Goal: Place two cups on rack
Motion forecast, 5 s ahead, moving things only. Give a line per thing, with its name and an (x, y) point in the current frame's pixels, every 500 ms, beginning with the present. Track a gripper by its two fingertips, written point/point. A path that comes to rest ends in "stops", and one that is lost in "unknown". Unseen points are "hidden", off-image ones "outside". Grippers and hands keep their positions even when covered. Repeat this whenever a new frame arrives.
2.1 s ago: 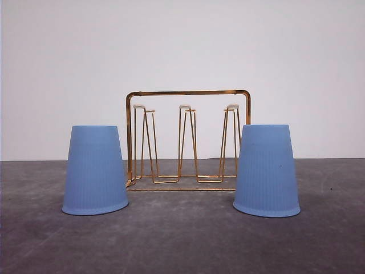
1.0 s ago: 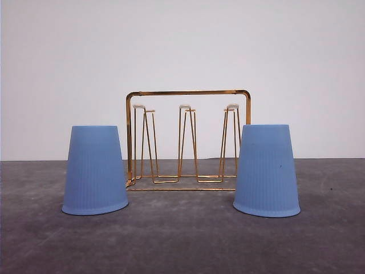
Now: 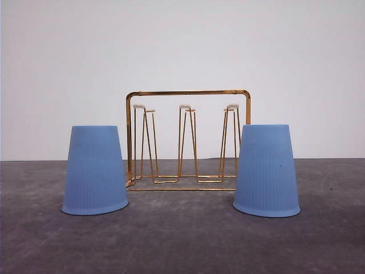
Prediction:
blue ribbed cup: (95, 170) (95, 170) (95, 170) (96, 149) (98, 86) (119, 53) (136, 106) (140, 135) (136, 135) stops
blue ribbed cup: (267, 171) (267, 171) (267, 171) (267, 171) (267, 171) (267, 171) (267, 171) (267, 171) (267, 171) (267, 171) (262, 137)
robot's left gripper: outside/(3, 30) (41, 61)/(65, 44) (105, 119)/(129, 112) (111, 162)/(124, 160) (104, 94)/(118, 89) (120, 41)/(133, 35) (139, 108)/(153, 105) (130, 130)/(155, 123) (81, 90)/(106, 78) outside/(19, 110) outside/(6, 96)
robot's right gripper: outside outside outside (363, 8)/outside (363, 7)/outside (363, 7)/outside (362, 7)/outside (362, 7)/outside (362, 9)/outside (303, 66)/(327, 80) (246, 136)/(272, 144)

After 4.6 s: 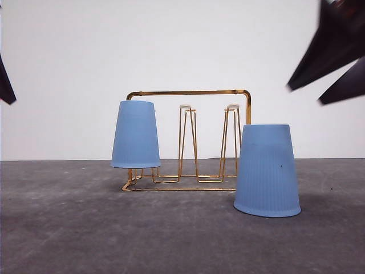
blue ribbed cup: (267, 171) (261, 129) (255, 87) (250, 46) (243, 86) (236, 126) (235, 134) stops
robot's left gripper: outside/(11, 104) outside/(5, 97) outside/(6, 96) outside/(6, 96) outside/(6, 96) outside/(6, 96) outside/(6, 96) outside/(5, 97) (1, 93)/(1, 93) outside outside
robot's right gripper: (286, 84)/(312, 98) (243, 149)/(267, 156) (254, 129)/(271, 134) (233, 38)/(249, 44) (220, 107)/(236, 110) (219, 117)/(245, 122) (266, 94)/(295, 102) (294, 122)/(327, 136) (303, 118)/(306, 119) stops

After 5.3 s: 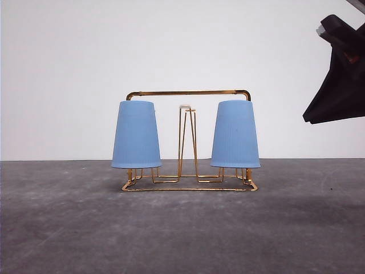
robot's right gripper: (301, 114)/(304, 115) (308, 110)/(310, 111) outside outside stops

